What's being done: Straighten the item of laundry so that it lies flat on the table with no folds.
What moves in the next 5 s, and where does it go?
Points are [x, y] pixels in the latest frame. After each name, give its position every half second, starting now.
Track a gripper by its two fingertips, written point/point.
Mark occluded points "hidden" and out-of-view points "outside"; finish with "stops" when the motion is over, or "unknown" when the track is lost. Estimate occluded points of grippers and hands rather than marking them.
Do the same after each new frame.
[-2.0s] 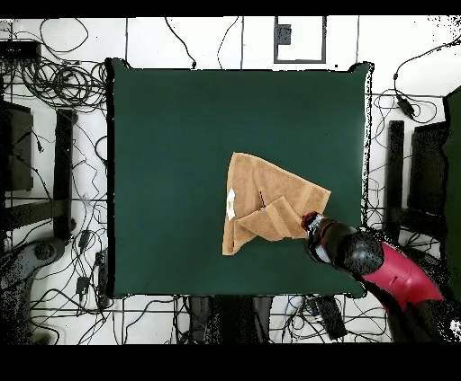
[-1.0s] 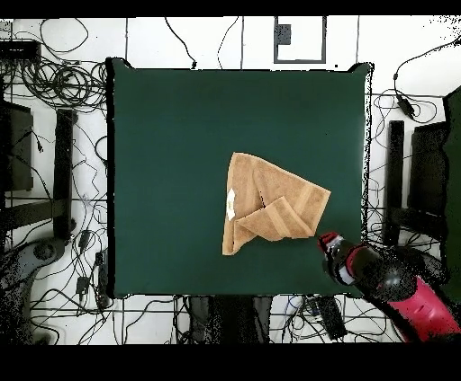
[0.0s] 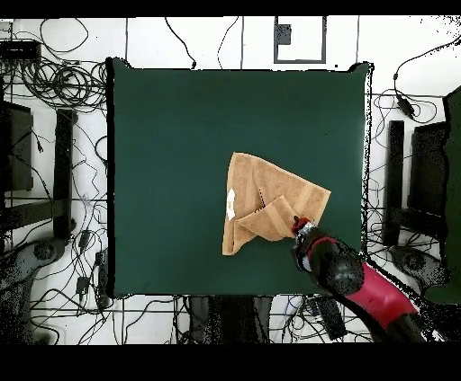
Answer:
gripper: [300, 219]/[308, 228] [298, 208]/[306, 217] [309, 212]/[316, 222] [310, 226]/[316, 236] [307, 232]/[313, 242] [306, 235]/[313, 245] [314, 216]/[323, 224] [322, 195]/[332, 203] [316, 189]/[326, 196] [301, 196]/[309, 203] [293, 204]/[301, 212]

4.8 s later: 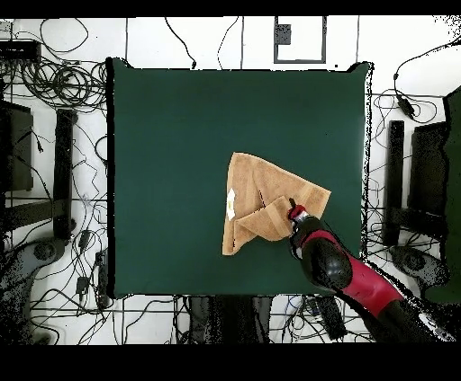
gripper: [295, 200]/[303, 209] [292, 210]/[299, 219] [288, 226]/[295, 235] [288, 239]/[296, 249] [291, 239]/[300, 249] [312, 222]/[321, 231] [331, 194]/[341, 202] [328, 198]/[336, 207] [311, 211]/[317, 221] [302, 216]/[307, 226] [293, 220]/[298, 230]

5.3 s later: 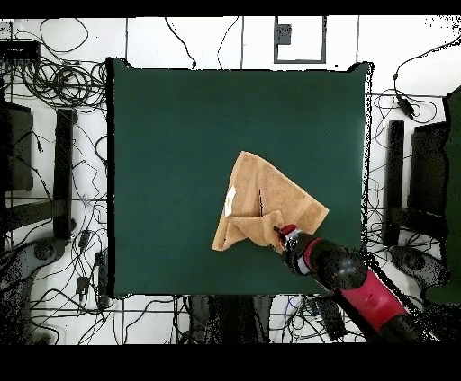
gripper: [278, 231]/[283, 241] [269, 246]/[276, 257] [271, 254]/[278, 265] [281, 251]/[289, 261] [309, 219]/[318, 228] [329, 202]/[338, 211] [332, 206]/[339, 216] [312, 211]/[319, 222] [302, 208]/[309, 219] [300, 198]/[308, 208] [286, 190]/[294, 200]

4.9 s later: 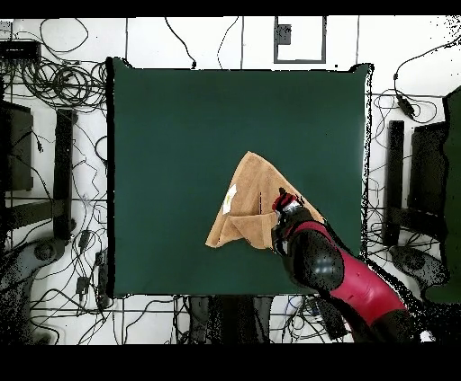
gripper: [289, 191]/[297, 201] [281, 187]/[289, 197] [266, 198]/[273, 208] [248, 222]/[256, 231] [253, 220]/[261, 230] [263, 210]/[271, 219] [262, 211]/[270, 219] [263, 220]/[270, 229] [263, 221]/[270, 229] stops

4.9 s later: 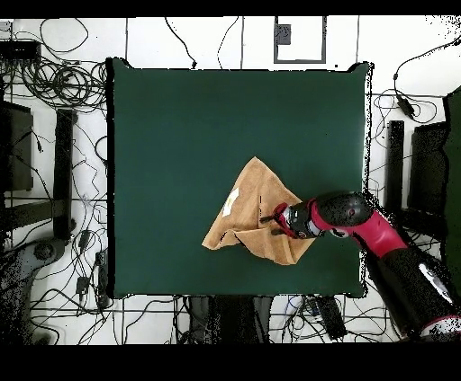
gripper: [265, 222]/[273, 231] [267, 229]/[275, 238] [270, 225]/[278, 234] [274, 211]/[282, 221] [272, 203]/[279, 212] [258, 214]/[266, 223] [247, 219]/[255, 227] [238, 220]/[246, 229] [236, 221]/[243, 230] stops

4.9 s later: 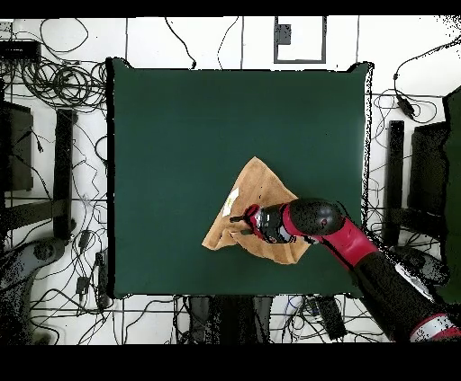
gripper: [235, 221]/[243, 230] [231, 227]/[238, 236] [232, 233]/[240, 242] [237, 237]/[245, 246] [243, 242]/[252, 250] [258, 233]/[268, 240] [264, 226]/[273, 233] [263, 227]/[272, 235] [262, 228]/[271, 236] [259, 230]/[268, 238] [253, 235]/[261, 244]

